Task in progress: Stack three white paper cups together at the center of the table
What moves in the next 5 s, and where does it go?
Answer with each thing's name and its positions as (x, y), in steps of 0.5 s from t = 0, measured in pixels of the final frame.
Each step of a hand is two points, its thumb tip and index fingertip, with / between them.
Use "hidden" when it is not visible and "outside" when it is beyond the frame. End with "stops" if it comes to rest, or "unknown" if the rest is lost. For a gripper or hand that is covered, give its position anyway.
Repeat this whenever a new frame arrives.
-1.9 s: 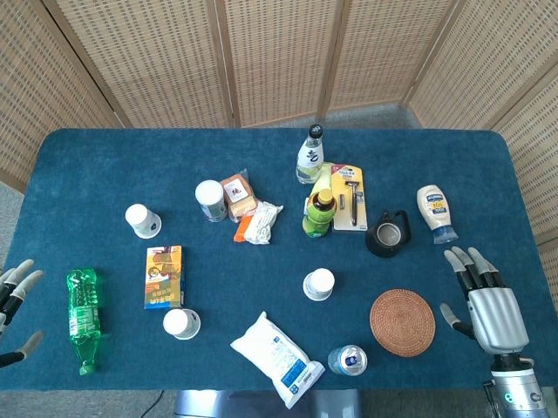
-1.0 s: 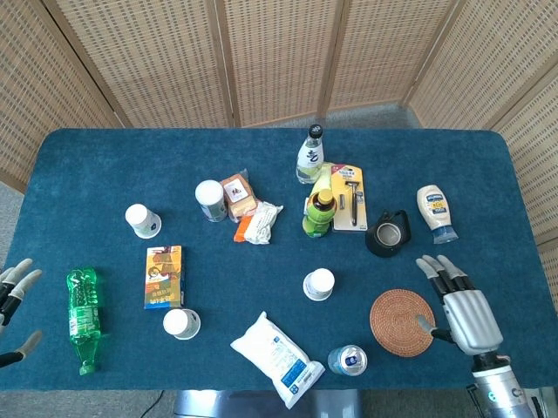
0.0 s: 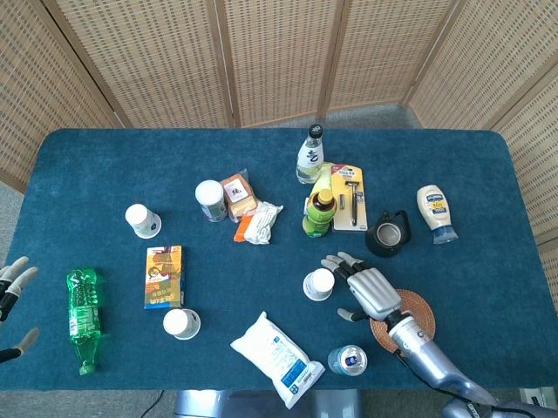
white paper cup: (318, 285) (318, 285) (319, 290) (290, 292) (264, 289) (262, 285) stops
left robot hand: (37, 330)/(37, 269) (37, 328)/(36, 268) (36, 329)/(36, 269) (40, 330)/(40, 270) (35, 329)/(34, 268) (33, 327)/(31, 266) (35, 329)/(34, 268) (42, 332)/(42, 272) (45, 334)/(46, 274) (71, 334)/(80, 276) (119, 334)/(140, 284)
right robot hand: (339, 311)/(323, 261) (326, 307)/(310, 266) (325, 303)/(312, 273) (298, 305)/(282, 277) (272, 301)/(255, 272) (271, 297)/(248, 253) (281, 279)/(260, 235) (354, 242)/(344, 189) (430, 240)/(439, 185) (467, 269)/(480, 217) (485, 277)/(503, 225)

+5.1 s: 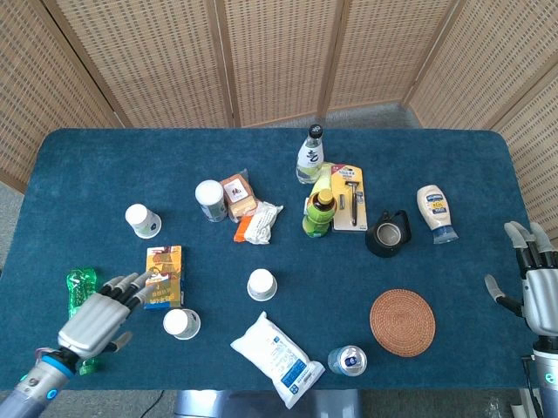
white paper cup: (181, 324) (181, 324) (184, 323) (187, 319) (198, 305) (231, 282) (254, 280) (261, 282) stops
left robot hand: (130, 334)/(153, 286) (160, 340)/(190, 295) (178, 337)/(208, 297) (184, 334)/(207, 300) (195, 319)/(215, 285) (225, 296)/(247, 259) (248, 294)/(271, 257) (255, 292)/(279, 255) (256, 287)/(283, 243) (238, 278)/(264, 233) (175, 261)/(194, 213)
right robot hand: (488, 278)/(507, 226) (486, 277)/(504, 225) (483, 277)/(501, 226) (483, 278)/(501, 226) (481, 279)/(498, 227) (479, 280)/(495, 228) (479, 280)/(494, 228) (479, 279)/(495, 228) (479, 279)/(495, 227) (477, 280)/(494, 229) (469, 283)/(483, 232)

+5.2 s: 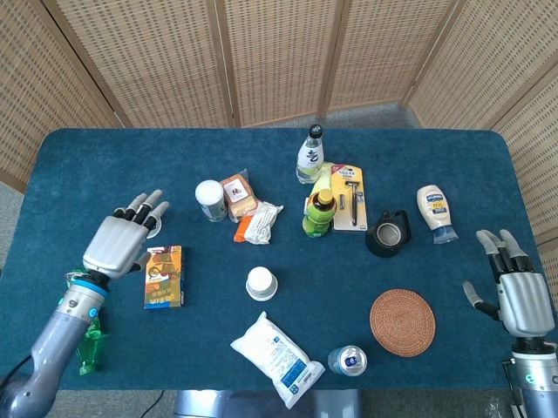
white paper cup: (143, 221) (143, 221) (143, 221) (143, 221) (144, 221) (145, 220) (146, 219) (151, 222) (168, 240) (222, 251) (245, 263)
left robot hand: (149, 254)/(167, 205) (112, 239)/(122, 189) (119, 240)/(127, 193) (129, 239)/(136, 194) (133, 237)/(139, 198) (135, 233)/(140, 199) (137, 229)/(141, 198) (140, 233)/(146, 201) (155, 250)/(166, 218) (208, 259)/(222, 228) (231, 269)/(247, 239)

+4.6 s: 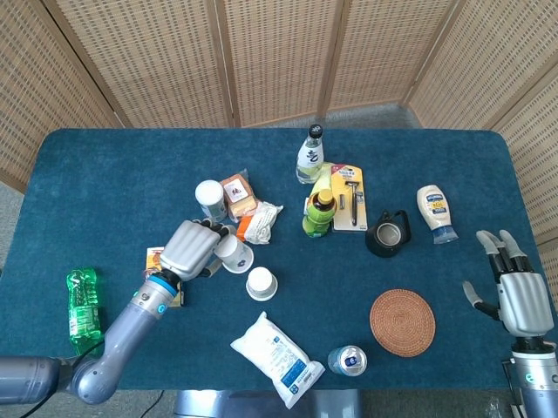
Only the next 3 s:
white paper cup: (234, 253) (248, 266) (257, 276) (259, 284) stops
left robot hand: (220, 261)/(234, 230) (233, 271)/(250, 242) (243, 281)/(262, 253) (247, 291)/(267, 263) (246, 293)/(269, 257) (217, 282)/(245, 239) (148, 289)/(169, 238)

